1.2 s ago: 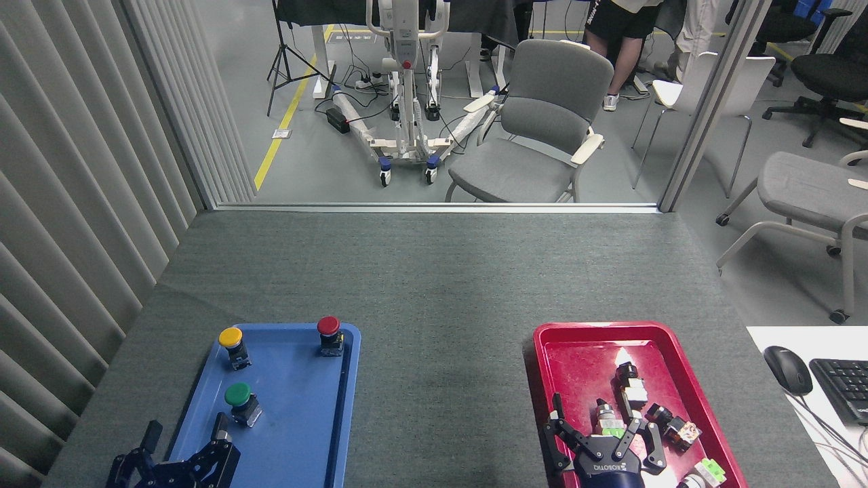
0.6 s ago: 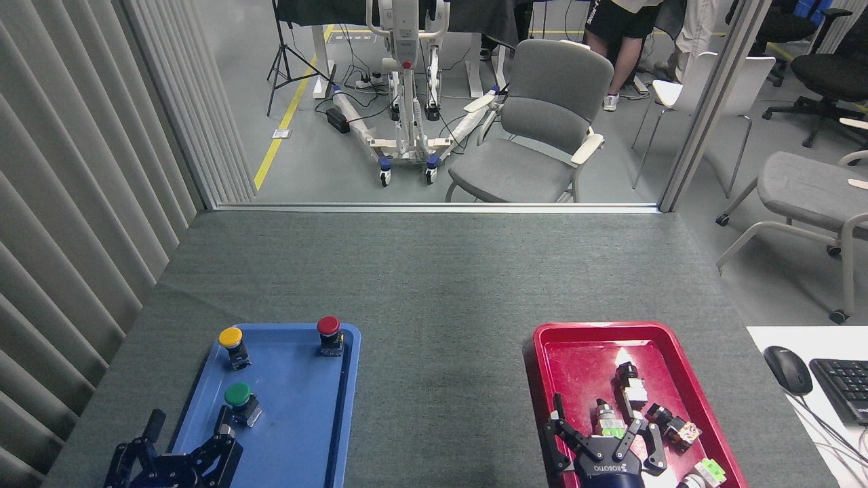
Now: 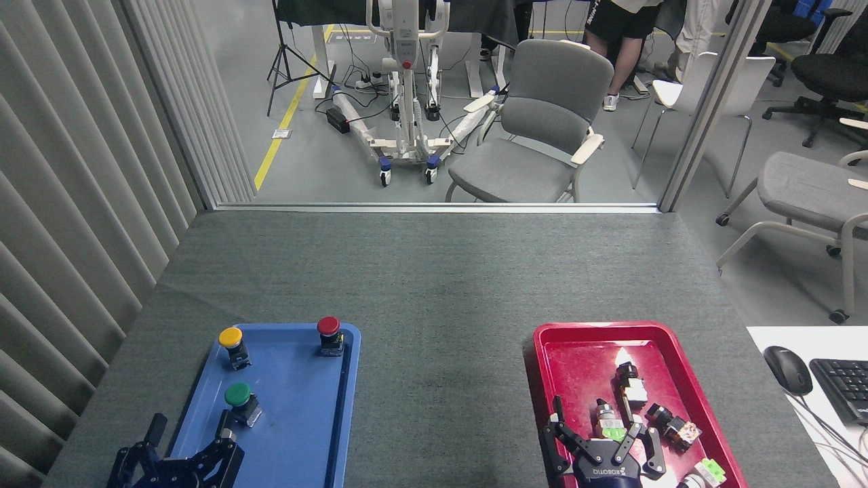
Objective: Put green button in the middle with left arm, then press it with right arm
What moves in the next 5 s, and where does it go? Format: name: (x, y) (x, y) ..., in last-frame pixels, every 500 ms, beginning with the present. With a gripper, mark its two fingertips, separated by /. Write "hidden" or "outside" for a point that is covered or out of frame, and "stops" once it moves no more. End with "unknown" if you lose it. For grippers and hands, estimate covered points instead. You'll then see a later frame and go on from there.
green push button: (243, 404) (243, 404) (243, 404) (243, 404) (243, 404) (243, 406) (322, 366) (415, 391) (430, 402) (441, 406) (443, 407)
robot's left gripper: (162, 409)/(223, 405) (161, 413)/(223, 409) (164, 409)/(225, 407) (221, 413)/(274, 423) (219, 384)/(269, 391) (239, 388)/(239, 388) (319, 338)/(319, 338) (443, 386)/(443, 386) (413, 384)/(460, 401) (410, 376)/(459, 392) (263, 419)/(321, 419)
robot's right gripper: (619, 396)/(558, 396) (621, 396)/(561, 396) (618, 392)/(557, 393) (617, 388)/(557, 390) (618, 388)/(557, 390) (618, 389)/(559, 391) (616, 386)/(560, 388) (611, 385)/(562, 386) (603, 385)/(558, 387) (576, 379)/(575, 379) (481, 368)/(481, 368)

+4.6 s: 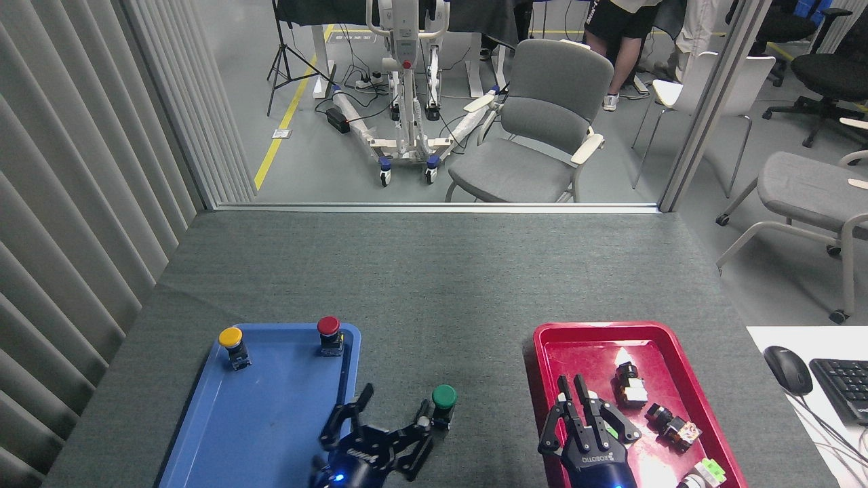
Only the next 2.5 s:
robot's left gripper: (376, 381)/(427, 395) (255, 422)/(314, 421) (250, 423)/(308, 420) (241, 416)/(301, 412) (202, 401)/(266, 401) (208, 409)/(271, 410)
robot's right gripper: (568, 376)/(568, 376) (462, 374)/(462, 374) (453, 385)/(440, 391) (564, 352)/(508, 356) (633, 392)/(573, 391) (639, 409)/(578, 406)

